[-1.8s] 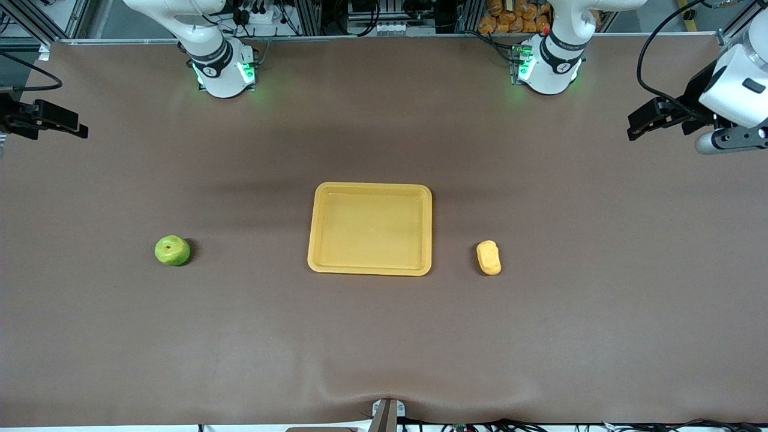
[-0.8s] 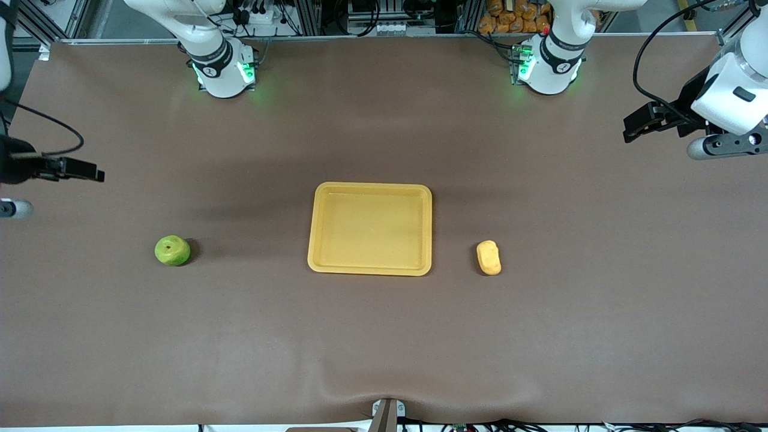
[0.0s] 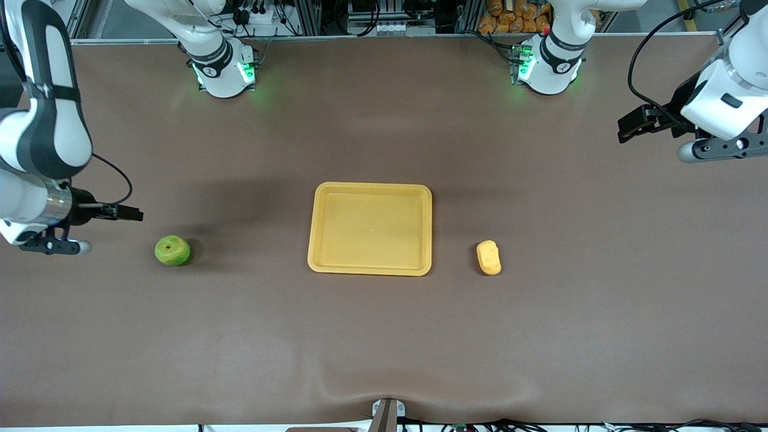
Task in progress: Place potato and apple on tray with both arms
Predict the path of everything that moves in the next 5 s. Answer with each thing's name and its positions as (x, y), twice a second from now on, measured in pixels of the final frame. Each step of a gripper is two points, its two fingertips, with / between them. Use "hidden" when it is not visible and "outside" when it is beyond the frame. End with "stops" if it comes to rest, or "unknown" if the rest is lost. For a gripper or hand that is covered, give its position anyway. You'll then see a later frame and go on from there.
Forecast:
green apple: (172, 250) (172, 250) (172, 250) (172, 250) (172, 250) (172, 250) (165, 247) (171, 241) (213, 233) (262, 233) (303, 236)
robot's left gripper: (625, 143)/(675, 137) (603, 160)/(651, 156) (567, 184)/(612, 182) (538, 211)/(578, 206) (516, 230)/(552, 221) (498, 233)/(533, 223) (492, 244)/(526, 234) (486, 257)/(516, 245) (485, 264)/(514, 252) (482, 266)/(510, 254) (481, 265)/(507, 255)
robot's right gripper: (106, 215)/(140, 217) (117, 227)/(150, 230) (135, 245)/(166, 247) (147, 252)/(177, 254) (152, 252)/(182, 254) (155, 252)/(181, 254) (151, 251)/(177, 252) (154, 244)/(180, 246) (197, 234)/(222, 242) (247, 225)/(268, 244) (295, 226)/(307, 251)

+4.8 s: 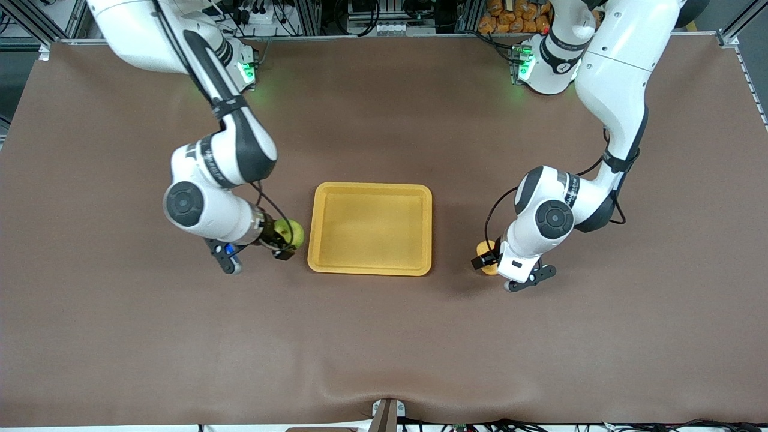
green apple: (287, 234) (317, 237) (330, 233) stops
yellow potato: (488, 257) (488, 257) (485, 256) (477, 249) hidden hidden hidden hidden (413, 229) (413, 229) hidden
robot's left gripper: (481, 265)/(509, 254) (481, 265)/(503, 256) (482, 264)/(498, 258) (475, 255)/(492, 249) (444, 238)/(463, 236) (422, 232)/(441, 233) (404, 225)/(421, 227) (402, 227)/(419, 229) (403, 230)/(422, 232) (396, 236)/(428, 239) (425, 246)/(462, 245)
robot's right gripper: (274, 225)/(290, 248) (313, 226)/(320, 253) (325, 221)/(330, 247) (328, 217)/(333, 244) (324, 217)/(330, 247) (302, 199)/(314, 231) (228, 197)/(253, 223) (160, 193)/(194, 206) (97, 182)/(137, 184) (56, 153)/(101, 152) (41, 142)/(87, 140)

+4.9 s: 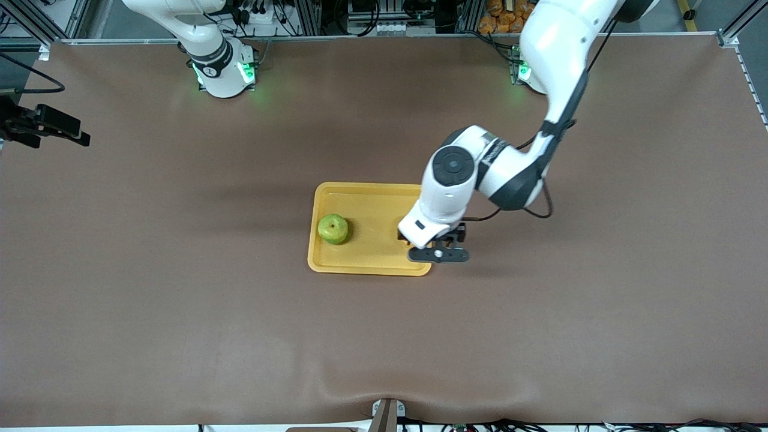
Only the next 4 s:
robot's left gripper: (413, 244)/(448, 245) (488, 240)/(529, 232) (568, 220)/(612, 206) (623, 188)/(673, 178) (640, 153)/(693, 146) (648, 132)/(701, 124) (645, 123)/(697, 117) stops
robot's right gripper: (41, 143)/(87, 142) (34, 148)/(81, 146) (31, 153)/(78, 151) stops

